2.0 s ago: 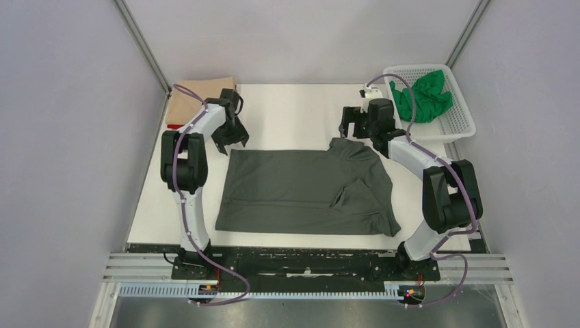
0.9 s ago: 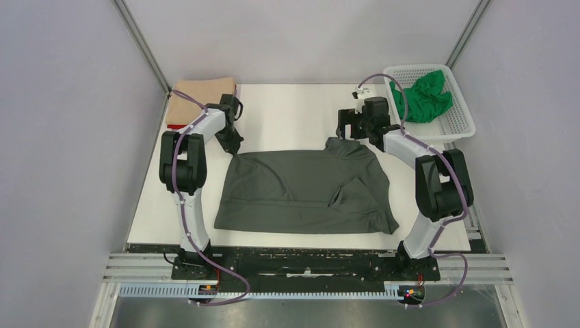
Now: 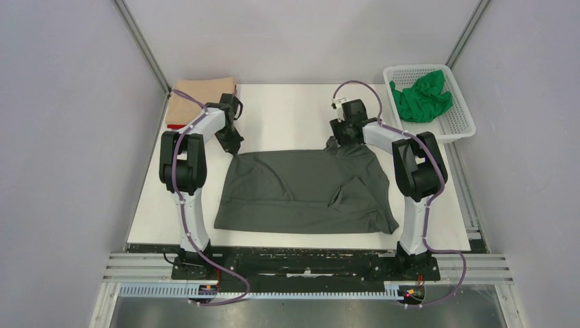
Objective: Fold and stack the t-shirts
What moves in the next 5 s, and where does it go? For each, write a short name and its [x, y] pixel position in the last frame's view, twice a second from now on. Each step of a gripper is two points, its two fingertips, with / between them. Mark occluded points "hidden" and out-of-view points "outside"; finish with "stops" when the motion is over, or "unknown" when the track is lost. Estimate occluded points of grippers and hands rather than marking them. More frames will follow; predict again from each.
robot's left gripper: [235, 154]/[235, 154] [235, 150]/[235, 150] [233, 152]/[233, 152] [233, 162]/[233, 162] [228, 173]/[231, 171] [210, 170]/[232, 155] [238, 177]/[258, 165] [232, 181]/[253, 170] stops
robot's right gripper: [339, 143]/[350, 139] [343, 137]/[343, 137] [347, 140]/[347, 140] [351, 155]/[351, 154] [352, 176]/[352, 175] [338, 195]/[355, 175] [328, 196]/[345, 185] [328, 208]/[344, 194] [339, 196]/[359, 188] [355, 200]/[368, 196] [365, 203]/[366, 203]

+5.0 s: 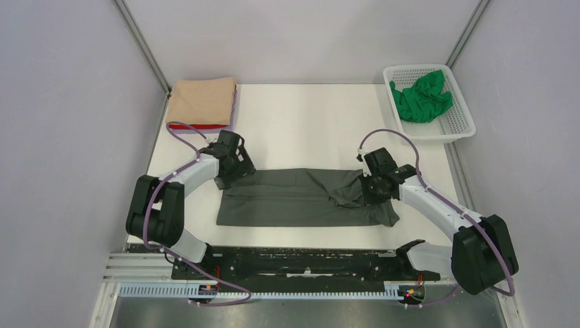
dark grey t-shirt: [306, 198] [305, 198] [305, 199] [304, 196] [296, 181] [291, 174] [288, 175] [289, 172] [290, 171] [299, 160] [302, 157]
robot's left gripper: [230, 185]/[251, 173] [229, 188]/[250, 176] [227, 181]/[249, 169] [238, 186]/[259, 175] [243, 190]/[263, 178] [251, 198]/[270, 185] [249, 186]/[270, 174] [264, 184]/[286, 178] [274, 198]/[295, 193] [301, 191]/[320, 185] [278, 183]/[301, 180]
robot's right gripper: [365, 203]/[366, 203] [361, 217]/[370, 217] [346, 183]/[371, 183] [345, 180]/[367, 182] [334, 141]/[354, 143] [318, 122]/[337, 121] [304, 118]/[323, 114] [321, 122]/[344, 119] [314, 126]/[335, 126] [303, 103]/[322, 102] [319, 106]/[341, 104]

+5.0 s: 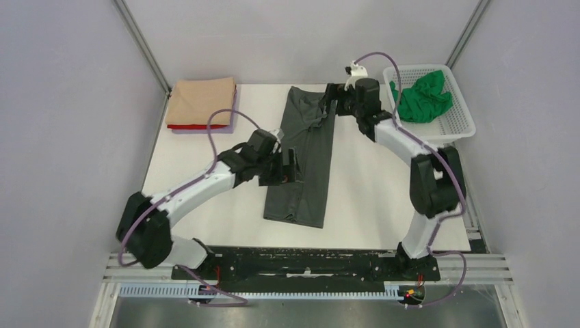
dark grey t-shirt: [302, 157] [302, 157] [302, 157] [302, 157] [302, 158] [303, 146] [303, 136] stops
robot's left gripper: [280, 183]/[303, 180] [252, 212]/[273, 207] [264, 216]/[275, 213] [272, 218]/[272, 218] [280, 203]/[280, 203] [290, 160]/[290, 160] [291, 134]/[291, 134] [288, 129]/[289, 129] [265, 128]/[285, 121] [259, 160]/[278, 153] [270, 166]/[279, 162]
robot's right gripper: [318, 104]/[340, 102] [317, 204]/[337, 193] [316, 230]/[329, 217] [320, 223]/[321, 222] [318, 217]/[318, 217] [319, 170]/[319, 169] [329, 143]/[329, 143] [326, 136]/[327, 136] [325, 130]/[347, 124] [314, 171]/[332, 160] [319, 179]/[333, 169]

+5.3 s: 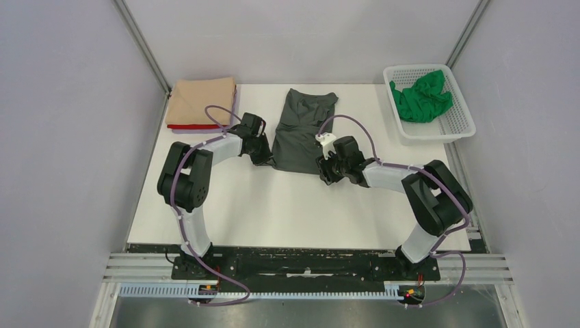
dark grey t-shirt: [303, 133] [300, 141] [295, 151] [295, 150] [295, 147] [296, 143] [296, 144] [297, 147] [307, 160] [315, 172] [315, 171]
robot's left gripper: [275, 164]/[275, 164] [274, 165]/[274, 165] [260, 164]/[260, 164] [267, 131]/[267, 131] [279, 116]/[279, 116] [276, 115]/[294, 106] [285, 114]/[304, 106] [287, 122]/[304, 113] [278, 158]/[297, 150] [271, 143]/[291, 135] [283, 167]/[301, 162]
robot's right gripper: [321, 177]/[328, 171] [319, 175]/[319, 175] [309, 184]/[309, 184] [317, 161]/[317, 161] [327, 141]/[327, 141] [324, 135]/[338, 129] [313, 136]/[327, 129] [307, 139]/[320, 135] [314, 157]/[327, 149] [315, 138]/[331, 132] [348, 123]/[368, 126]

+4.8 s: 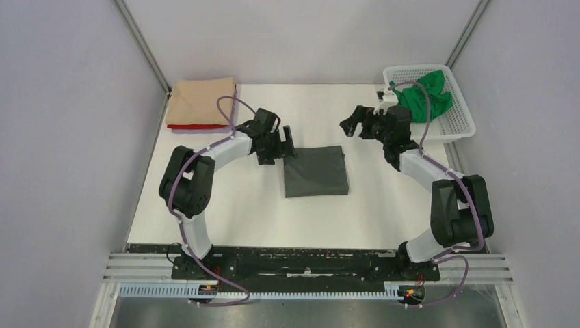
dark grey t-shirt: [315, 171] [315, 171] [318, 170] [309, 167] [284, 159] [265, 144] [247, 124] [231, 104] [228, 98] [219, 94] [206, 95]
robot's left gripper: [276, 162]/[297, 156] [285, 174]/[300, 169] [299, 171]/[301, 170] [297, 167]/[297, 167] [263, 153]/[263, 153] [248, 130]/[248, 130] [234, 111]/[234, 111] [228, 90]/[228, 90] [225, 81]/[225, 81] [220, 74]/[220, 74] [196, 79]/[196, 79]
robot's right gripper: [340, 123]/[360, 123] [352, 119]/[372, 122] [353, 118]/[374, 120] [349, 118]/[370, 118] [354, 121]/[374, 121] [358, 120]/[379, 120] [355, 121]/[376, 120] stops

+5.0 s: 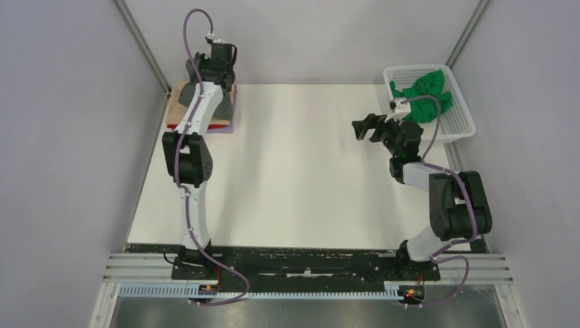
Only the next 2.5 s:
robot's left gripper: [194, 80]/[194, 80] [191, 86]/[191, 86] [175, 92]/[181, 93] [168, 95]/[190, 92] [205, 97]/[228, 91] [239, 147]/[262, 143]
robot's right gripper: [353, 122]/[374, 119] [354, 121]/[375, 119] [353, 119]/[374, 117] [351, 117]/[372, 115] [355, 121]/[377, 118] [357, 154]/[379, 153]

